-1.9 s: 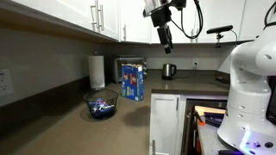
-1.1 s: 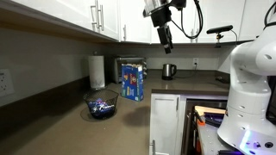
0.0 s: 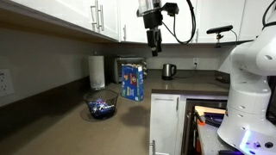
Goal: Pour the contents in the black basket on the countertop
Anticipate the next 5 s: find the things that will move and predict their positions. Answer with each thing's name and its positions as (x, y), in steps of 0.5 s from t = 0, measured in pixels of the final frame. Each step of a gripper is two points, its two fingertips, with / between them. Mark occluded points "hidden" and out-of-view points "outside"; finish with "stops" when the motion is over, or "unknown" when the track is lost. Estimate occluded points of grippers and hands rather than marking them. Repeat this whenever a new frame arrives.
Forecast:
black wire basket: (101, 104) (101, 104) (101, 104) (101, 104) (101, 104) (101, 104) (100, 103) (104, 98) (114, 90) (116, 75) (114, 76)
blue snack packets: (101, 108) (101, 108) (101, 108) (101, 108) (101, 108) (101, 108) (100, 107) (106, 104) (117, 96) (121, 80) (118, 78)
gripper: (160, 52)/(156, 56) (141, 60)/(134, 63) (127, 71)/(118, 74) (119, 79)/(109, 81) (118, 89)/(107, 92) (120, 101)/(111, 104) (116, 101)/(113, 102) (116, 92)/(116, 92) (127, 83)/(127, 83) (127, 65)/(127, 65) (122, 63)/(122, 63)

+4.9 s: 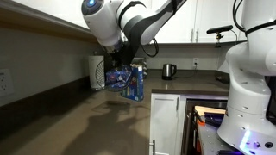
black wire basket: (114, 75) (112, 77) (110, 74) (106, 72) (98, 70) (101, 77) (103, 87) (98, 94) (92, 103) (83, 122) (89, 140)
blue snack packets: (119, 77) (116, 81) (112, 108) (109, 129) stops
gripper: (123, 63)/(123, 63) (121, 62)/(121, 63) (118, 55)/(118, 55) (117, 55)/(117, 55) (109, 55)/(109, 55) (112, 64)/(112, 64) (117, 76)/(117, 76) (109, 81)/(109, 81) (105, 89)/(105, 89) (99, 103)/(99, 103) (100, 122)/(100, 122)

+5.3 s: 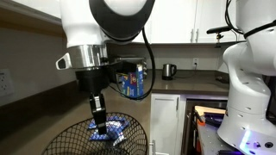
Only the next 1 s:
black wire basket: (94, 149) (108, 153) (108, 153)
gripper: (103, 132)/(103, 133) (103, 137)/(104, 144) (96, 127)/(99, 144)

